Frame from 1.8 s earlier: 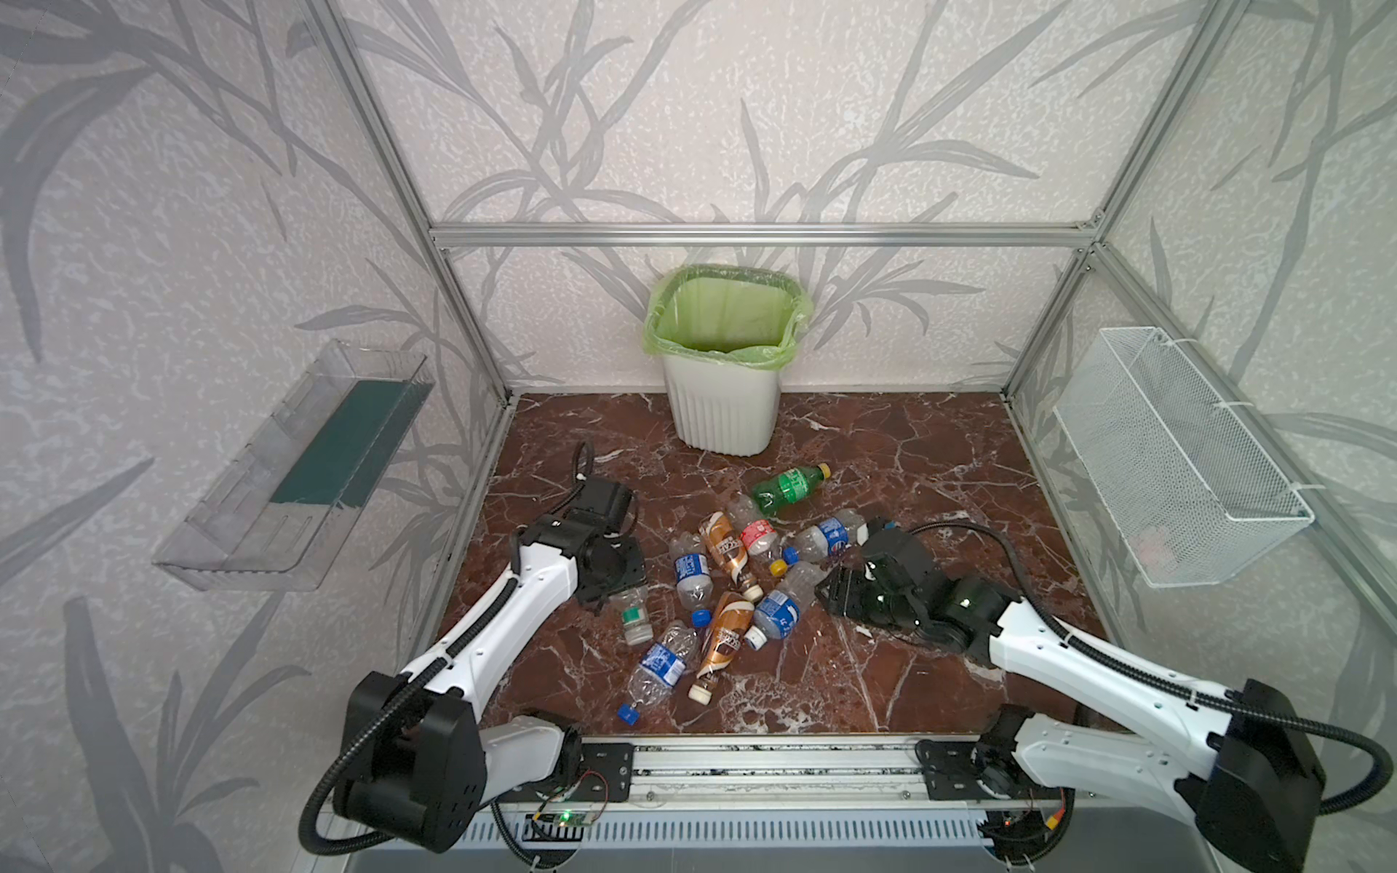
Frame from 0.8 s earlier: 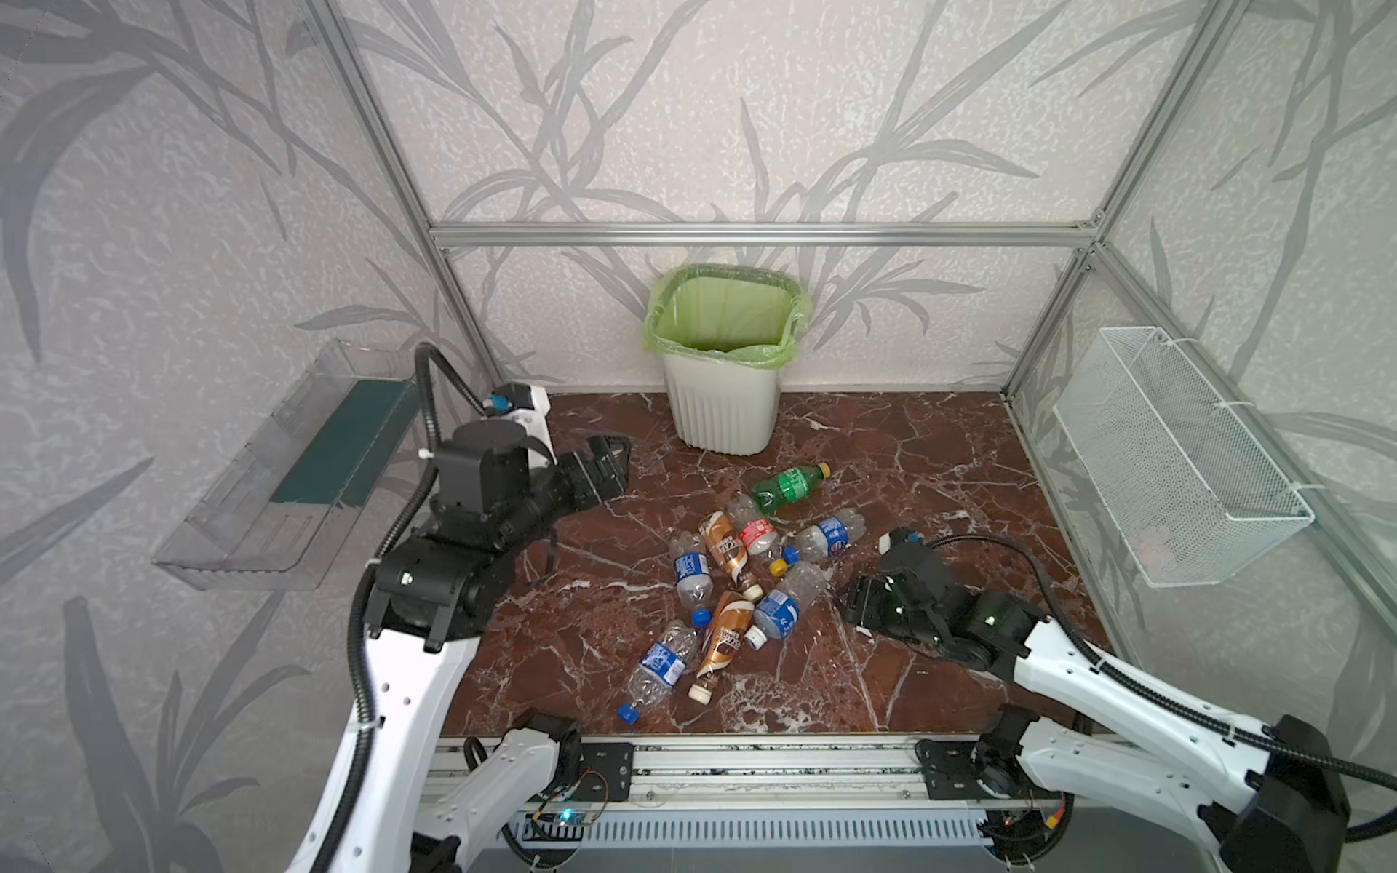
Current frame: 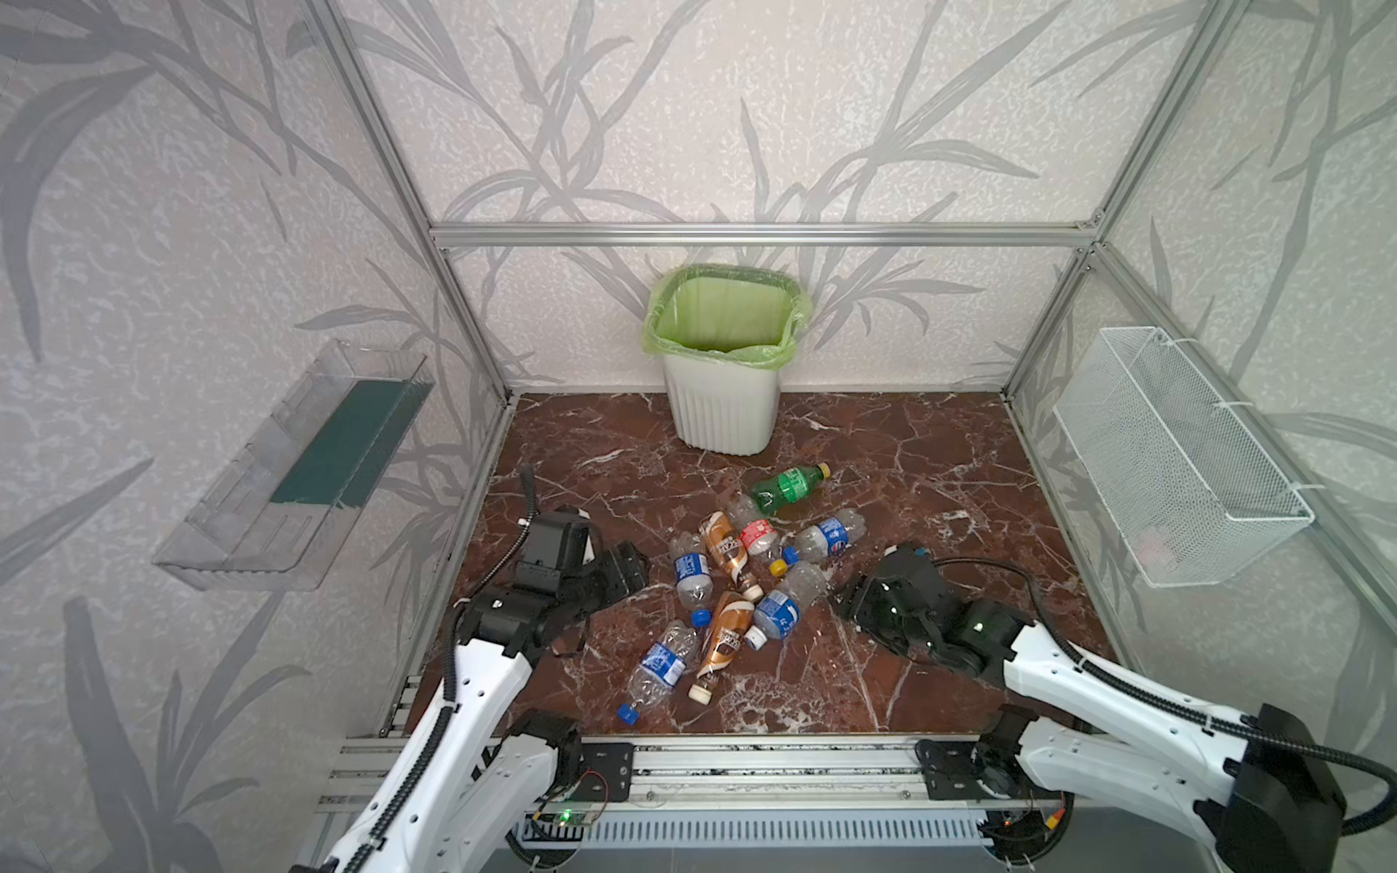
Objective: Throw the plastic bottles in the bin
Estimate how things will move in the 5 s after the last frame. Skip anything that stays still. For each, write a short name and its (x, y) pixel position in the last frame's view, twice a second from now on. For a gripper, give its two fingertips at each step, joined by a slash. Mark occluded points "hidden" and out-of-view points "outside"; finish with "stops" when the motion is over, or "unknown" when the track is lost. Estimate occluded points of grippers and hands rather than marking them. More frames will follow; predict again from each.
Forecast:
blue-label bottle with white cap: (786, 605) (786, 605) (786, 605) (786, 605) (786, 607) (796, 618) (809, 622) (806, 544) (766, 284) hidden hidden
robot's right gripper: (829, 597)/(859, 619) (807, 594)/(838, 623) (793, 592)/(823, 625) (784, 589)/(815, 624) (775, 589)/(803, 618) (786, 598)/(813, 619) (813, 624)/(844, 641) (793, 562)/(825, 567) (770, 294)/(822, 309) (842, 448)/(890, 460) (827, 567)/(869, 582)

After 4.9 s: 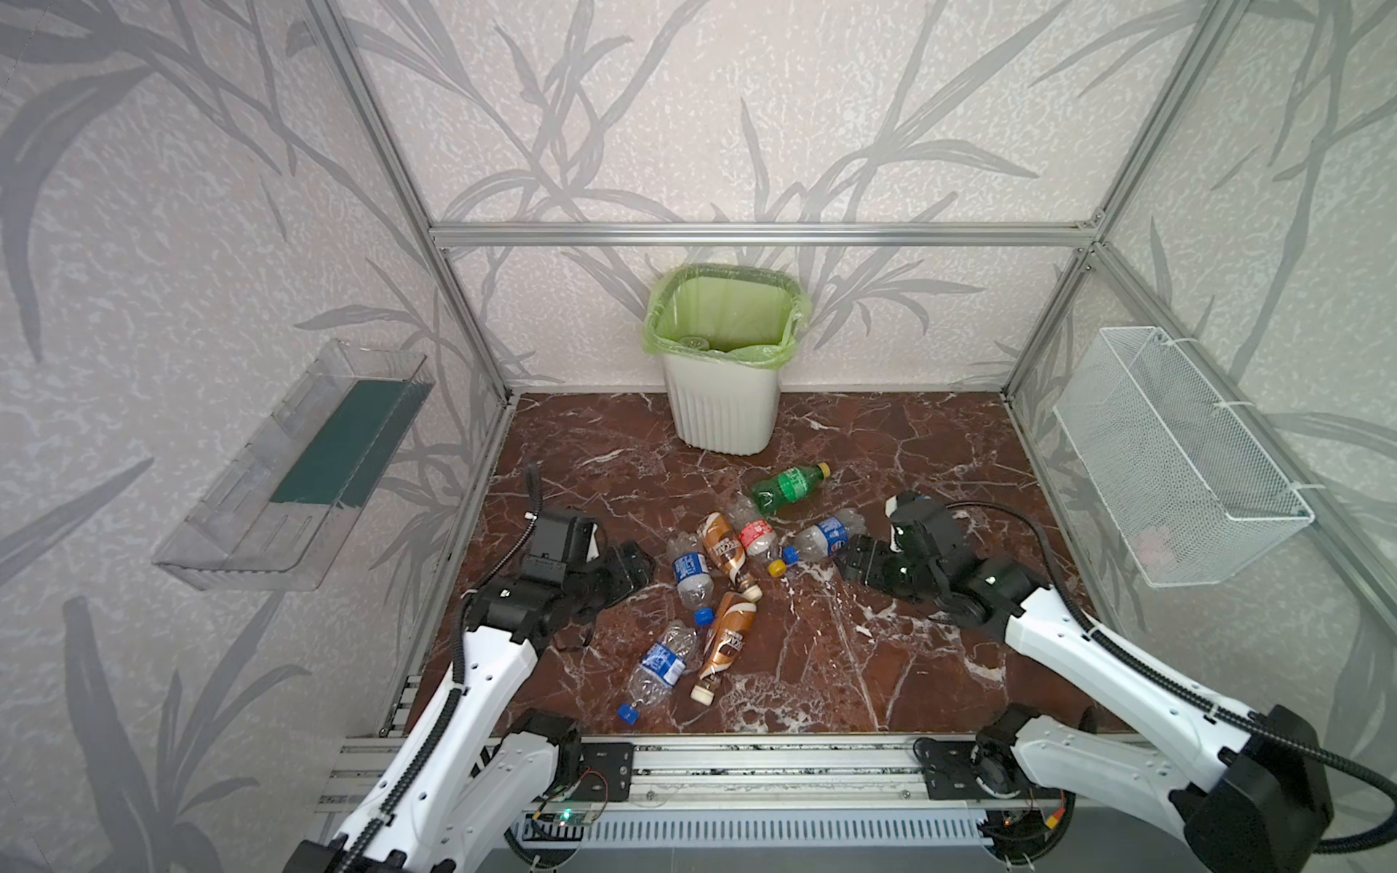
clear bottle with blue cap: (659, 670) (659, 670) (659, 670) (659, 670) (659, 670) (657, 670) (652, 665) (641, 657) stops
robot's left gripper: (614, 589)/(654, 563) (621, 604)/(660, 578) (633, 623)/(676, 600) (634, 649)/(689, 638) (630, 659)/(687, 652) (632, 667)/(688, 660) (630, 669)/(679, 661) (614, 665)/(659, 647) stops
robot's right gripper: (834, 557)/(876, 573) (800, 595)/(842, 608) stops

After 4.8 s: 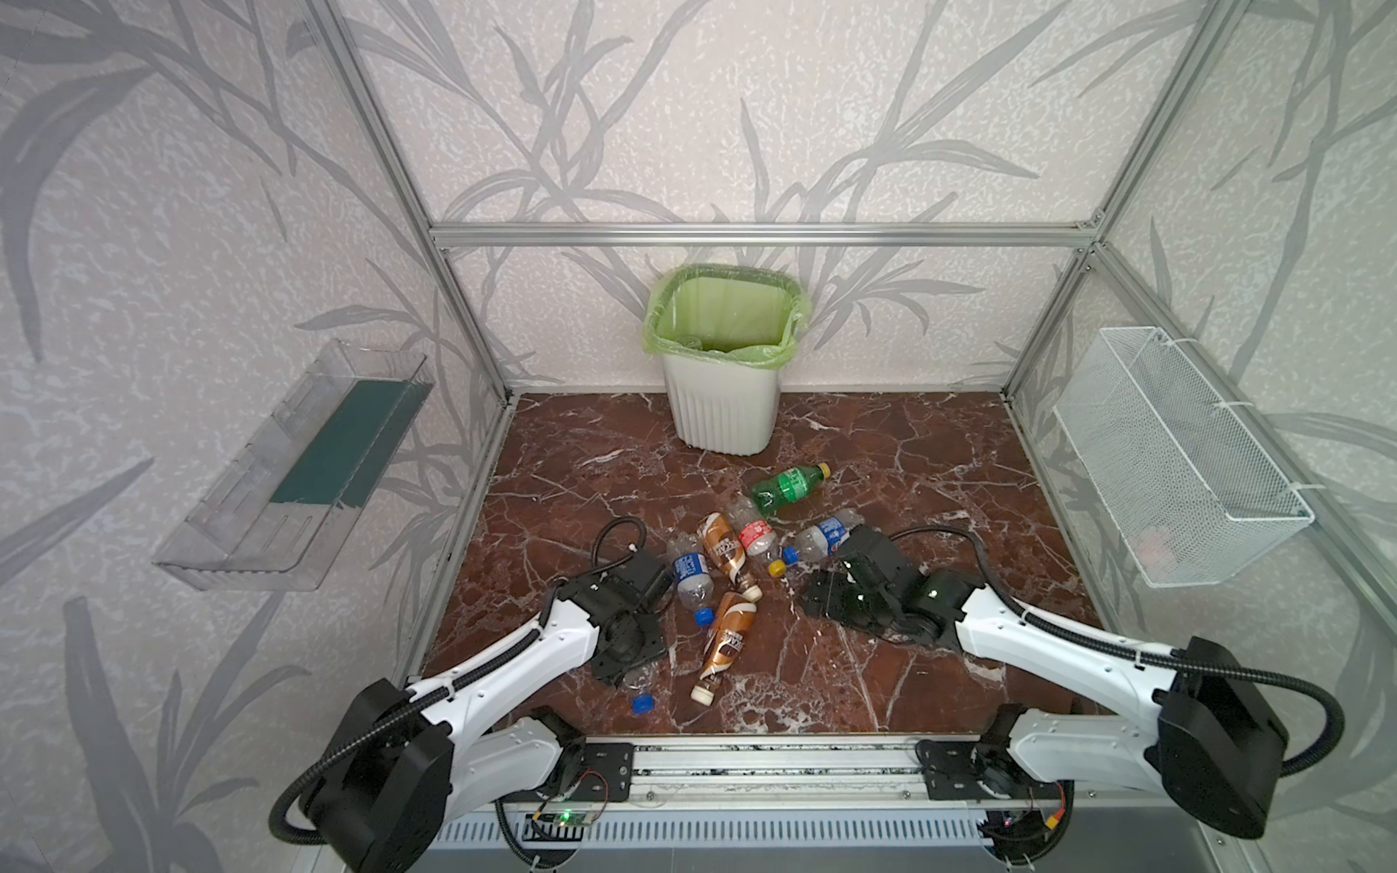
clear bottle with blue cap: (635, 653) (637, 648) (637, 648) (646, 597) hidden hidden hidden hidden hidden hidden hidden
robot's left gripper: (621, 664)/(654, 650) (617, 666)/(661, 648) (621, 671)/(657, 659) (634, 624)/(668, 612) (644, 231)/(694, 200) (622, 447)/(673, 430) (622, 581)/(666, 559) (626, 606)/(668, 582) (628, 618)/(669, 593) stops
robot's right gripper: (797, 598)/(838, 612) (796, 597)/(837, 611) (797, 596)/(838, 610) (798, 595)/(838, 610) (830, 577)/(869, 595) (839, 589)/(880, 608) (824, 590)/(862, 611) (798, 609)/(836, 628) (757, 612)/(793, 630) (722, 602)/(760, 620) (716, 609)/(754, 627)

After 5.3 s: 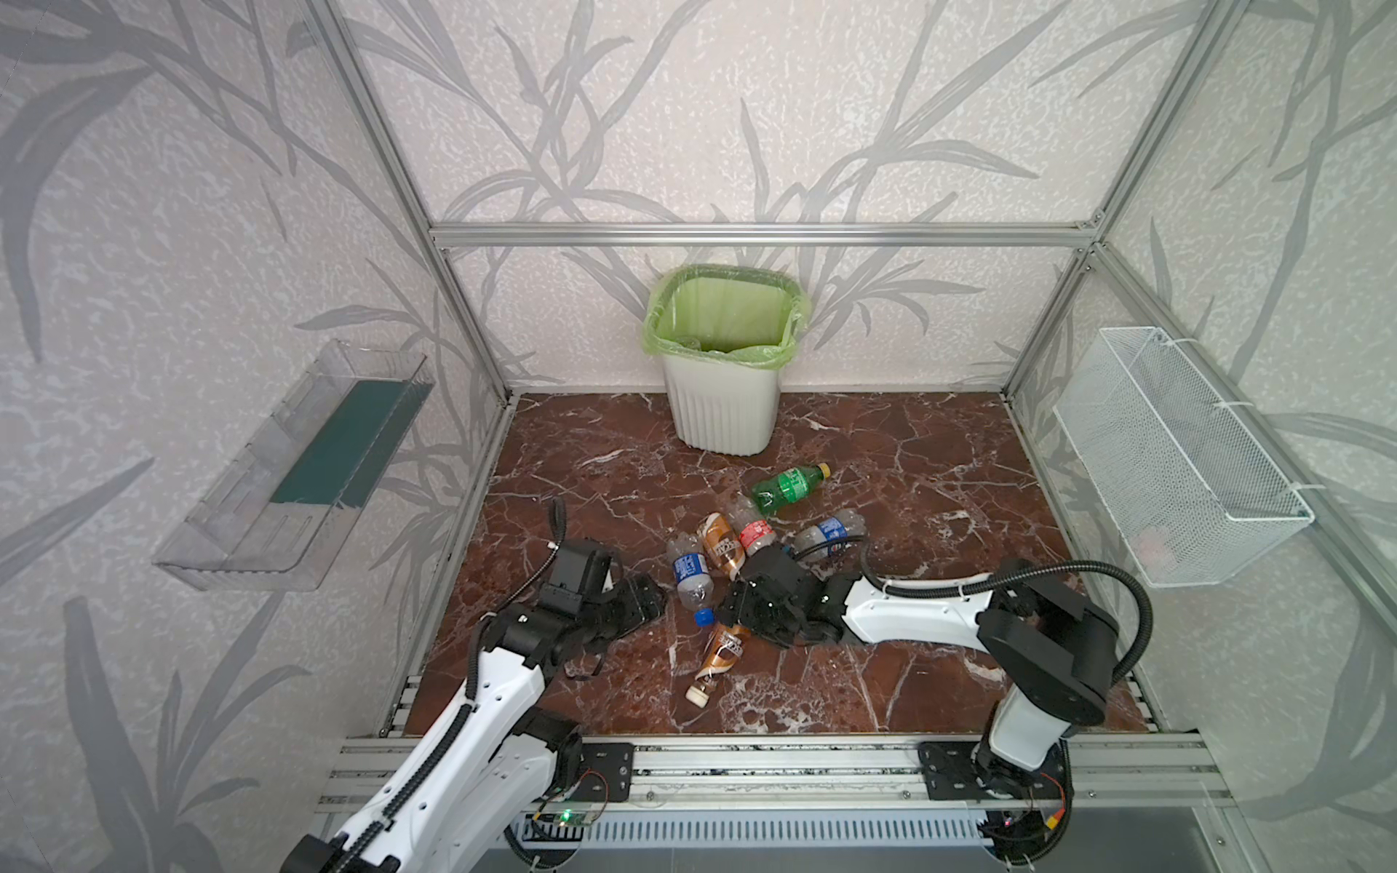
brown coffee bottle: (727, 646) (736, 650) (771, 660) (807, 668) (816, 673) (824, 678) (820, 639) (752, 389) hidden hidden hidden
robot's right gripper: (714, 613)/(750, 629) (716, 614)/(749, 628) (754, 630)/(791, 639) (800, 635)/(848, 641) (808, 647)/(858, 657) (805, 654)/(842, 663) (802, 626)/(837, 633) (751, 265)/(796, 284) (779, 301)/(831, 316) (814, 503)/(859, 515) (826, 559)/(866, 578)

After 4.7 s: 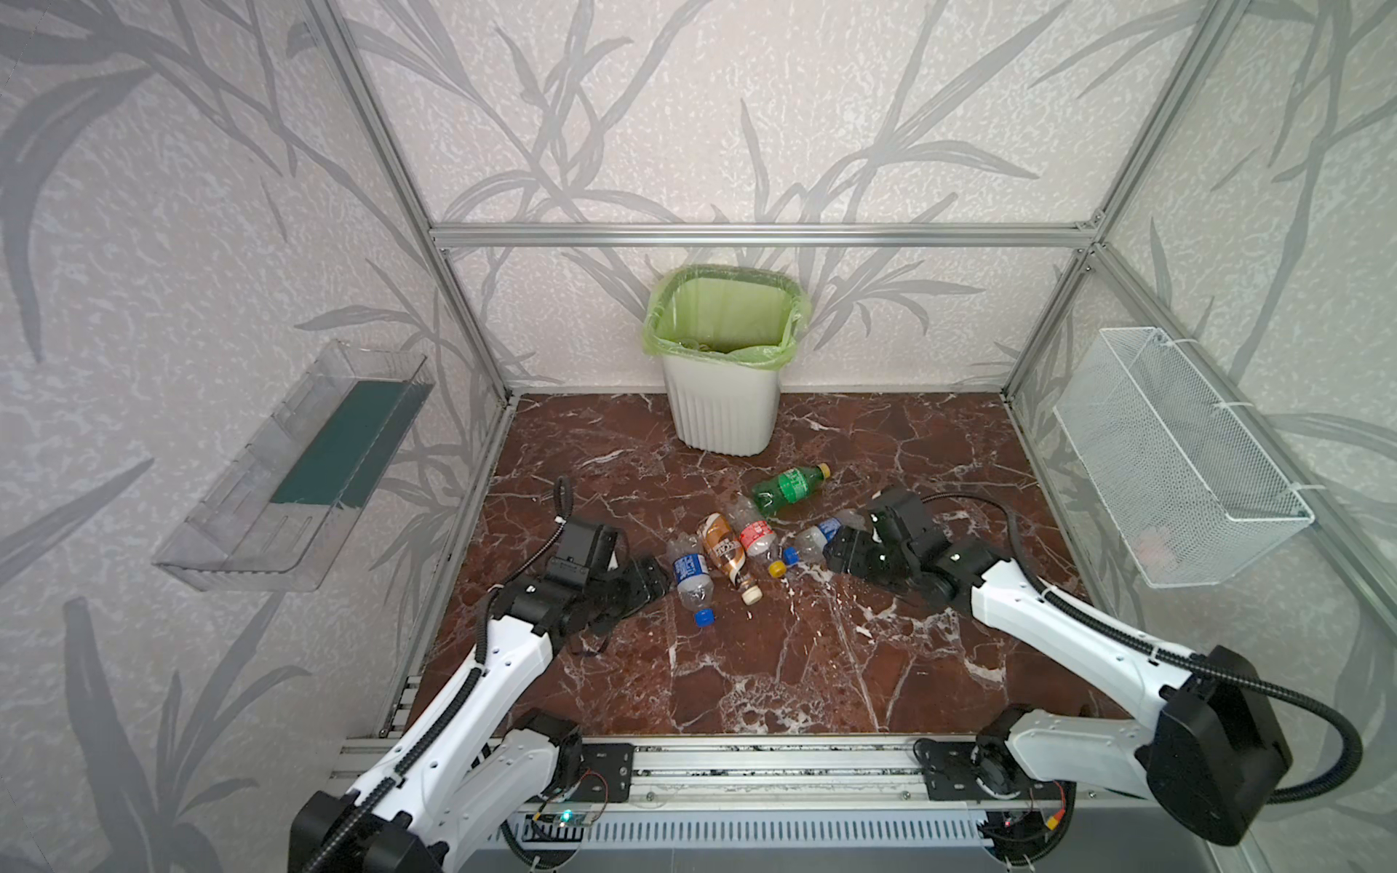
clear bottle with blue cap: (692, 576) (692, 576) (692, 576) (688, 576) (675, 589) (653, 626) (648, 633) (644, 639) (670, 565) (708, 454) (747, 343)
robot's left gripper: (631, 605)/(671, 579) (651, 613)/(692, 589) (666, 586)/(707, 565) (667, 585)/(704, 569) (665, 591)/(692, 581) (638, 635)/(674, 621) (629, 649)/(665, 636) (632, 648)/(663, 637) (636, 627)/(667, 616) (652, 256)/(701, 228) (615, 429)/(670, 411)
robot's right gripper: (825, 549)/(867, 565) (825, 560)/(863, 579) (828, 566)/(864, 585) (828, 566)/(864, 586) (828, 569)/(862, 588) (825, 570)/(859, 589) (824, 571)/(857, 589) (825, 571)/(857, 589) (825, 570)/(857, 589) (839, 565)/(871, 585) (847, 570)/(881, 590)

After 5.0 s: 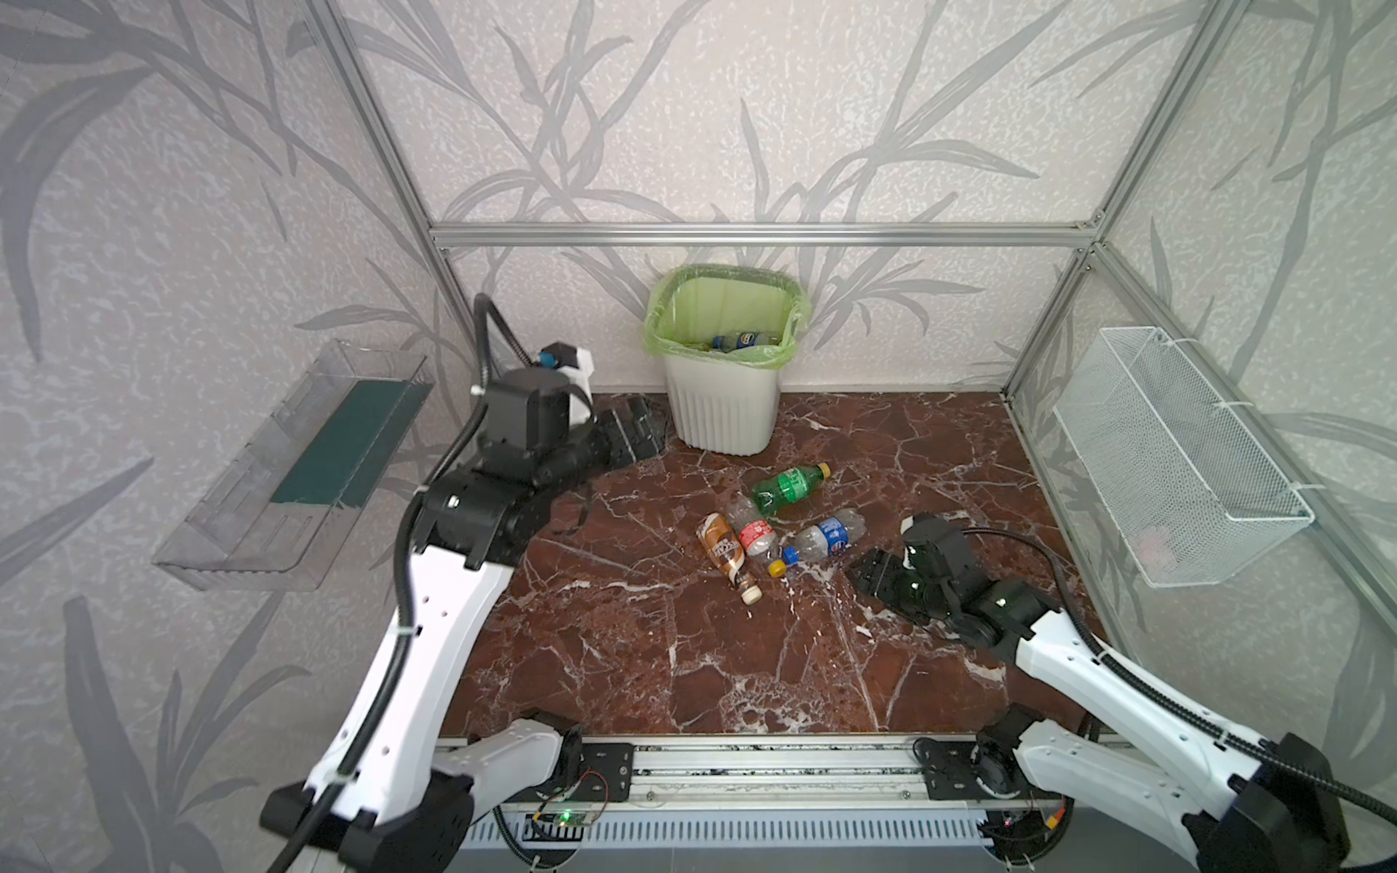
clear bottle with blue cap: (825, 537) (825, 537) (825, 537) (825, 537) (825, 537) (825, 537) (832, 543) (841, 566) (843, 600) stops
robot's left gripper: (615, 429)/(670, 411) (614, 557)/(662, 533) (618, 563)/(664, 538) stops
robot's right gripper: (847, 570)/(881, 590) (840, 571)/(874, 593) (839, 554)/(872, 581) (834, 527)/(866, 555) (821, 516)/(858, 544) (809, 519)/(852, 543) (812, 537)/(847, 551) (823, 570)/(850, 577) (826, 602)/(862, 603) stops

